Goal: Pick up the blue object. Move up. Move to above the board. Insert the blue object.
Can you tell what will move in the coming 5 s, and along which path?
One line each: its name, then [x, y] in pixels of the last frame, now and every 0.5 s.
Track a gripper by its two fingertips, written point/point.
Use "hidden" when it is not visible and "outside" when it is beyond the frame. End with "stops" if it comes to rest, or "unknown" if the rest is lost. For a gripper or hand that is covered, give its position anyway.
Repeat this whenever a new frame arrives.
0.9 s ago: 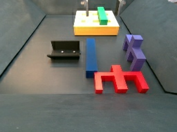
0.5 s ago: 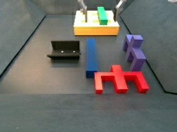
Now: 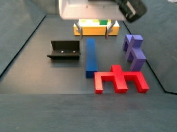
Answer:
blue rectangular bar: [91, 58] [91, 58] [94, 58] [97, 58] [96, 57] [96, 56] [96, 56] [96, 38] [103, 7] hidden hidden
gripper: [82, 37]/[105, 37] [83, 49]/[104, 50] [84, 54]/[104, 54] [91, 55]/[100, 55] [91, 54]/[100, 54] [89, 53]/[98, 53] [90, 54]/[99, 54] [89, 40]/[99, 40] outside outside outside

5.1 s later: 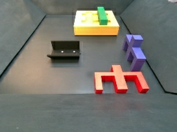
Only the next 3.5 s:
blue rectangular bar: hidden hidden hidden hidden [88, 7] [88, 10] [89, 13] [89, 16]
gripper: outside outside outside outside [85, 5]/[91, 5] [85, 10]/[92, 9] [85, 14]/[91, 14] [85, 16]/[92, 16]

